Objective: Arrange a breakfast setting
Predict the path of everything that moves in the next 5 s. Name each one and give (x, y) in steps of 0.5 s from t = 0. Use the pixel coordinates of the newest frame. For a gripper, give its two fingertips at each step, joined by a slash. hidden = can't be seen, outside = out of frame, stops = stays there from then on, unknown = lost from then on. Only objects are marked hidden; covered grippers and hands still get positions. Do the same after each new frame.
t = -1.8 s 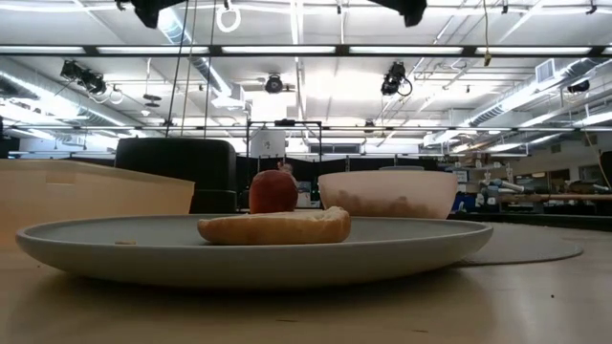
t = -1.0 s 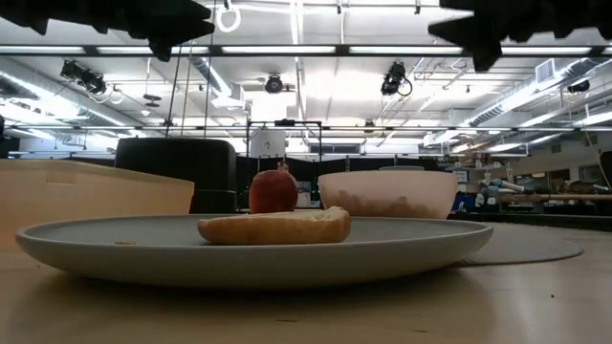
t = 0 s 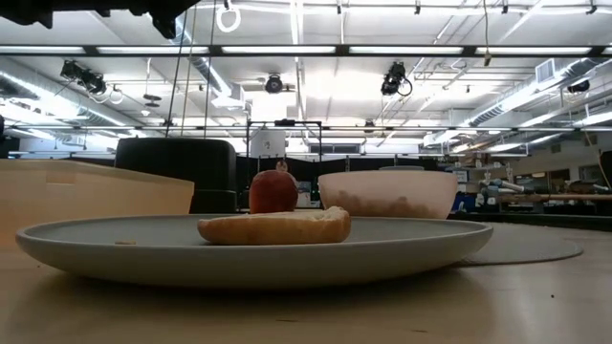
robot's left gripper: outside outside outside (212, 4)/outside (214, 17)/(212, 3) (213, 22)/(211, 7) stops

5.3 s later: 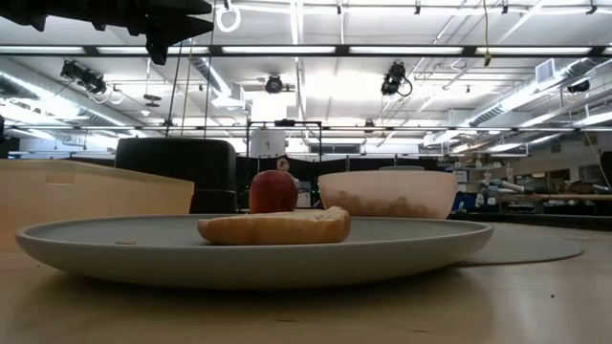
robot's left gripper: (213, 26)/(211, 10) (213, 27)/(210, 11) (211, 36)/(209, 21) (209, 37)/(205, 21) (204, 25)/(196, 7) (199, 19)/outside (199, 19)/(190, 0) (199, 21)/(190, 2) (199, 22)/(189, 4) (197, 28)/(188, 10) (194, 23)/(183, 4)

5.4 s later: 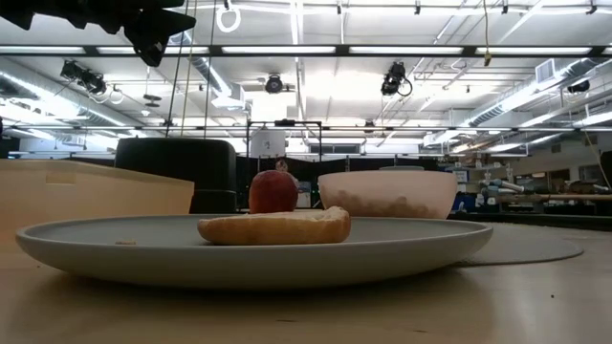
robot's left gripper: (194, 23)/(183, 4) (194, 23)/(183, 4) (194, 23)/(183, 4) (194, 23)/(183, 4) (194, 23)/(183, 4) (194, 23)/(183, 4) (194, 22)/(182, 6) (193, 28)/(181, 12) (192, 31)/(179, 17) (189, 38)/(176, 26) (190, 38)/(176, 27)

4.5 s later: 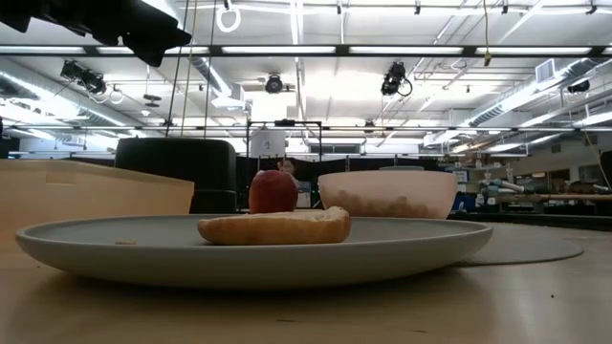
large gray plate: (254, 250) (254, 250) (254, 250) (254, 250) (277, 253) (300, 254) (297, 254) (287, 254) stops
bread bun half: (275, 228) (275, 228) (275, 228) (275, 228) (289, 230) (302, 230) (301, 230) (295, 230) stops
metal fork: hidden hidden hidden (558, 166) (544, 193) (536, 202) (525, 209) (507, 226) (507, 233) (507, 239) (507, 239)
robot's left gripper: (189, 38)/(176, 26) (190, 38)/(176, 27) (186, 19)/(167, 4) (226, 31)/(204, 14) (232, 32)/(211, 13) (247, 35)/(233, 17) (247, 38)/(233, 20) (247, 38)/(233, 21) (243, 36)/(229, 17) (208, 42)/(192, 21) (242, 38)/(242, 37)
robot's right gripper: outside outside outside outside (515, 162)/(513, 162) (491, 154)/(490, 155) (479, 186)/(477, 187) (463, 201)/(454, 200) (499, 180)/(483, 181) (455, 113)/(456, 121) outside

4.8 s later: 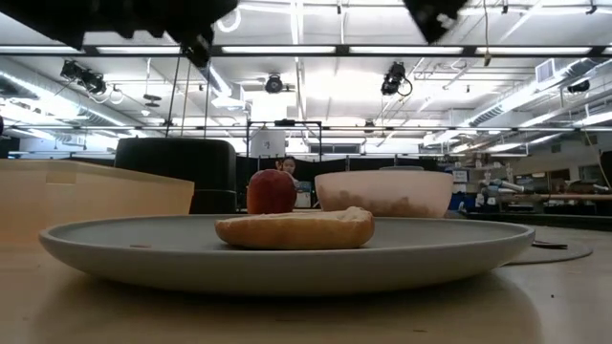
robot's left gripper: (233, 6)/outside (223, 27)/(222, 26) (198, 52)/(198, 51) (175, 67)/(174, 66) (166, 57)/(165, 56) (170, 67)/(169, 67) (157, 79)/(157, 79) stops
robot's right gripper: outside/(390, 5) outside (470, 27)/(469, 27) (496, 40)/(496, 40) (502, 60)/(502, 60) (484, 81)/(482, 82) stops

